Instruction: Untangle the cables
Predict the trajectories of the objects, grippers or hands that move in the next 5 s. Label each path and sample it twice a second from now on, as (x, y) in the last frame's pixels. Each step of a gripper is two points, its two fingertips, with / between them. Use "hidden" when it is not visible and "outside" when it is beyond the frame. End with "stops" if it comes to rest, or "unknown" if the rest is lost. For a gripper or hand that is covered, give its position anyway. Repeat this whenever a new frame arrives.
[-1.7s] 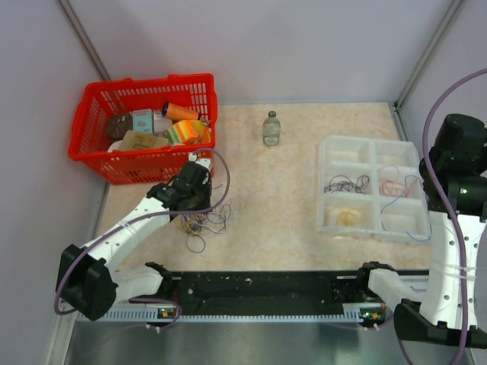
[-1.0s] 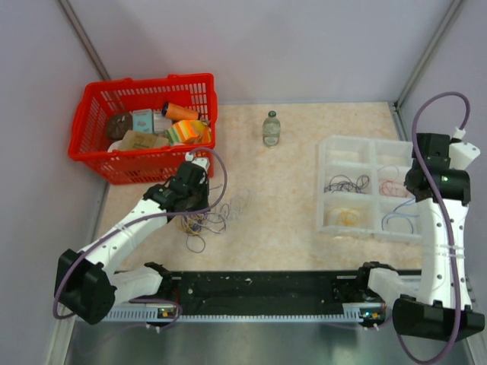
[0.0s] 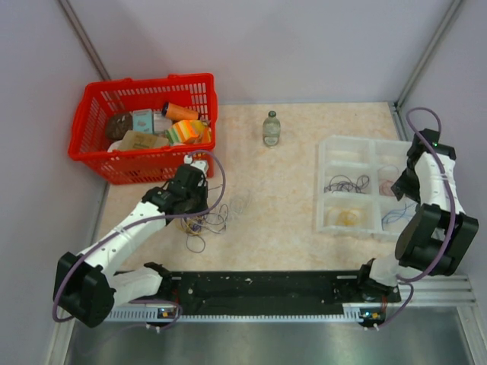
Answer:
dark purple cable: (205, 223) (206, 222) (209, 221) (213, 217) (216, 214) (219, 205) (251, 187) (235, 165) (246, 176) (242, 182) (238, 174)
yellow cable: (192, 224) (194, 222) (199, 219) (209, 216) (217, 213) (220, 208) (247, 196) (229, 175) (243, 186) (242, 192) (235, 182)
white cable: (208, 221) (208, 222) (211, 219) (217, 215) (222, 207) (222, 176) (245, 157) (235, 134) (238, 139) (241, 141) (231, 150)
thin translucent white cable: (236, 205) (234, 206) (233, 208) (233, 207) (231, 206) (225, 205) (227, 209) (224, 212) stops
robot's left gripper: (207, 209)/(207, 209) (217, 210)/(217, 210) (223, 200)/(223, 200) (227, 182)/(227, 182) (219, 157)/(221, 156) (188, 171)/(198, 171) (215, 177)/(223, 178) (224, 167)/(236, 171) (224, 161)/(235, 165) (240, 158)/(249, 163) (242, 167)/(242, 167)
robot's right gripper: (402, 201)/(418, 210) (349, 168)/(375, 175) (239, 201)/(252, 192) (216, 206)/(227, 191) (215, 166)/(215, 166) (220, 119)/(220, 119) (227, 82)/(227, 82) (224, 89)/(224, 89) (225, 86)/(225, 86) (225, 86)/(225, 86) (229, 82)/(229, 82)

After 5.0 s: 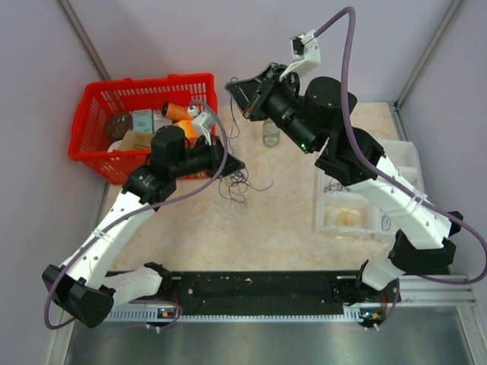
dark purple cable: (237, 173) (242, 179) (255, 182) (279, 206) (287, 221) stops
yellow cable: (235, 182) (238, 186) (251, 188) (277, 204) (286, 214) stops
white cable: (233, 149) (207, 166) (185, 177) (181, 163) (169, 139) (190, 141) (205, 157) (201, 163) (199, 164) (237, 143) (312, 141)
robot's left gripper: (244, 164)/(244, 164) (210, 209)/(210, 209) (195, 212)/(195, 212) (197, 190)/(197, 190) (171, 132)/(171, 132) (218, 135)/(218, 135) (217, 145)/(217, 145) (213, 145)/(213, 145) (210, 144)/(210, 144) (208, 163)/(218, 147) (204, 180)/(218, 175)
robot's right gripper: (227, 84)/(228, 84) (281, 13)/(281, 13) outside (268, 132)/(269, 132) (288, 185)/(302, 182) (252, 173)/(271, 157) (205, 155)/(224, 142) (202, 157)/(212, 151) (196, 162)/(199, 159) (237, 145)/(237, 144) (351, 122)/(351, 122)

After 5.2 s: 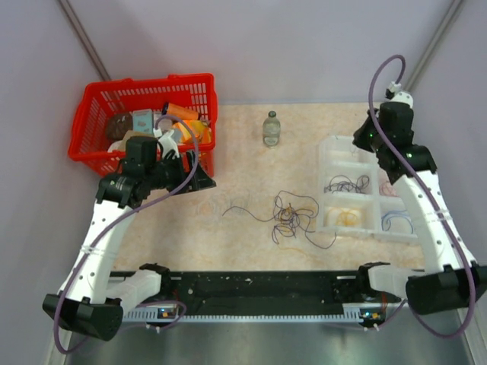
thin translucent white cable: (219, 205) (219, 205) (219, 205) (219, 205) (219, 205) (219, 205) (219, 205) (230, 197) (255, 176) (304, 155) (372, 154)
robot's left gripper: (199, 187)/(215, 183) (195, 191)/(212, 188) (195, 191)/(212, 188) (195, 191)/(212, 188) (195, 191)/(212, 188) (195, 191)/(212, 188) (195, 191)/(212, 188) (186, 215)/(200, 212) (182, 211)/(199, 207) (204, 171)/(223, 174) (230, 165)/(247, 175)
robot's right gripper: (357, 133)/(358, 133) (352, 139)/(353, 139) (344, 145)/(364, 152) (261, 195)/(279, 190) (240, 200)/(253, 198) (247, 193)/(253, 193) (249, 197)/(254, 197) (252, 199)/(253, 199) (269, 158)/(269, 158) (305, 137)/(305, 137) (398, 132)/(399, 132)

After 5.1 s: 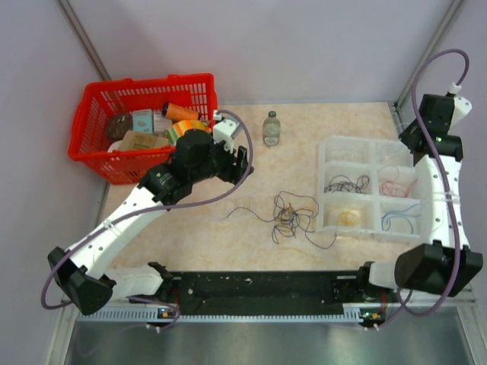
robot's left gripper: (236, 159)/(252, 169) (235, 170)/(256, 181) (234, 169)/(256, 181) (228, 173)/(251, 185) (226, 172)/(249, 184) (226, 172)/(249, 184) (226, 172)/(249, 184) (223, 170)/(246, 181) (216, 171)/(239, 179) (190, 172)/(216, 171) (177, 186)/(204, 183)
robot's right gripper: (411, 138)/(411, 138) (410, 143)/(410, 143) (395, 147)/(414, 158) (394, 148)/(411, 158) (384, 160)/(403, 166) (382, 167)/(395, 170) (395, 155)/(395, 155) (367, 131)/(368, 132) (346, 153)/(359, 157) (289, 155)/(313, 153) (238, 203)/(258, 201)

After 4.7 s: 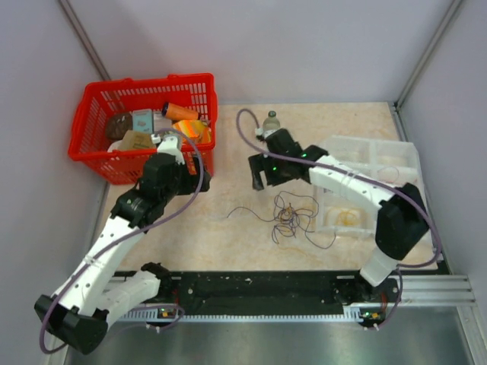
dark purple cable: (289, 218) (289, 218) (289, 218) (289, 218) (289, 218) (289, 218) (289, 218) (289, 218) (289, 218) (284, 215) (264, 202)
yellow cable: (288, 214) (288, 214) (288, 214) (288, 214) (288, 214) (288, 214) (288, 214) (288, 214) (287, 214) (282, 211) (262, 199)
robot's left gripper: (182, 178)/(209, 176) (177, 188)/(203, 185) (178, 188)/(204, 185) (180, 188)/(206, 185) (203, 181)/(225, 183) (218, 171)/(238, 176) (218, 176)/(238, 180) (216, 177)/(237, 181) (221, 184)/(240, 185) (227, 189)/(245, 190) (221, 188)/(241, 189)
robot's right gripper: (256, 185)/(275, 179) (238, 206)/(253, 206) (237, 189)/(237, 189) (253, 129)/(253, 129) (361, 102)/(361, 102) (371, 130)/(372, 130) (366, 144)/(366, 144) (350, 150)/(374, 156) (309, 198)/(321, 199) (286, 219)/(297, 221) (271, 196)/(271, 196)

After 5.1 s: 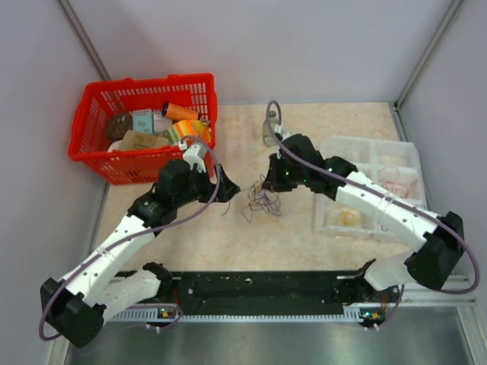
dark purple cable: (261, 200) (256, 180) (267, 207) (260, 194) (257, 194) (266, 195) (252, 195) (250, 198) (251, 195) (281, 177) (253, 185)
yellow cable: (259, 198) (254, 176) (262, 203) (254, 185) (254, 185) (255, 191) (246, 191) (246, 195) (250, 183) (278, 151) (261, 125)
robot's left gripper: (218, 188)/(239, 188) (202, 173)/(223, 175) (236, 185)/(252, 185) (251, 185)/(258, 187) (247, 183)/(256, 186) (249, 179)/(249, 179) (244, 177)/(244, 177) (242, 179)/(242, 179) (226, 181)/(227, 181) (212, 181)/(232, 184) (244, 173)/(260, 178)
robot's right gripper: (264, 186)/(264, 186) (255, 163)/(256, 163) (261, 195)/(261, 195) (257, 175)/(257, 175) (255, 175)/(255, 175) (252, 175)/(257, 177) (263, 173)/(274, 176) (265, 182)/(277, 176) (267, 173)/(267, 173) (265, 114)/(266, 114) (265, 85)/(265, 84)

